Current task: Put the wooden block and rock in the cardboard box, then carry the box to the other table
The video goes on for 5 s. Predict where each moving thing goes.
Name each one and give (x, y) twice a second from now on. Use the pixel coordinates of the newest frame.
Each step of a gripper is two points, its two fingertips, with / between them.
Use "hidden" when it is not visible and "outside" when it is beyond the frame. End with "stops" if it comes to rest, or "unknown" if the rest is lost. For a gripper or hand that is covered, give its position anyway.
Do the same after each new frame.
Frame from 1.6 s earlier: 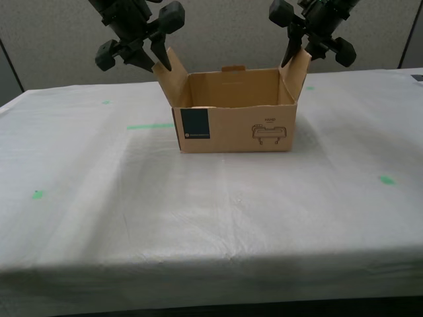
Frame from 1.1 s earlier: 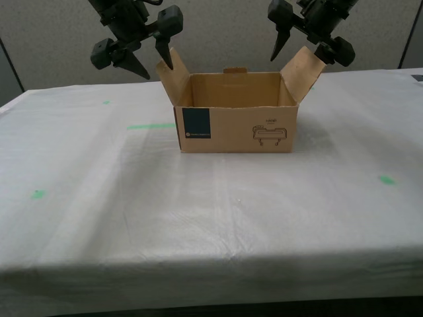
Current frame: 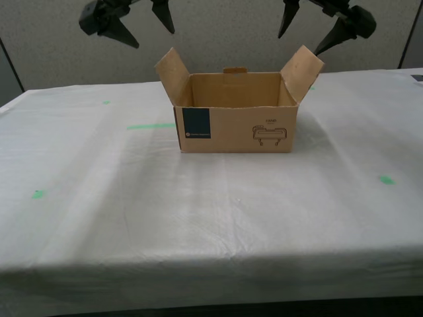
left gripper: (138, 48)/(174, 33) outside outside outside (69, 11)/(93, 0) stops
right gripper: (278, 38)/(314, 55) outside outside outside (348, 7)/(393, 22) stops

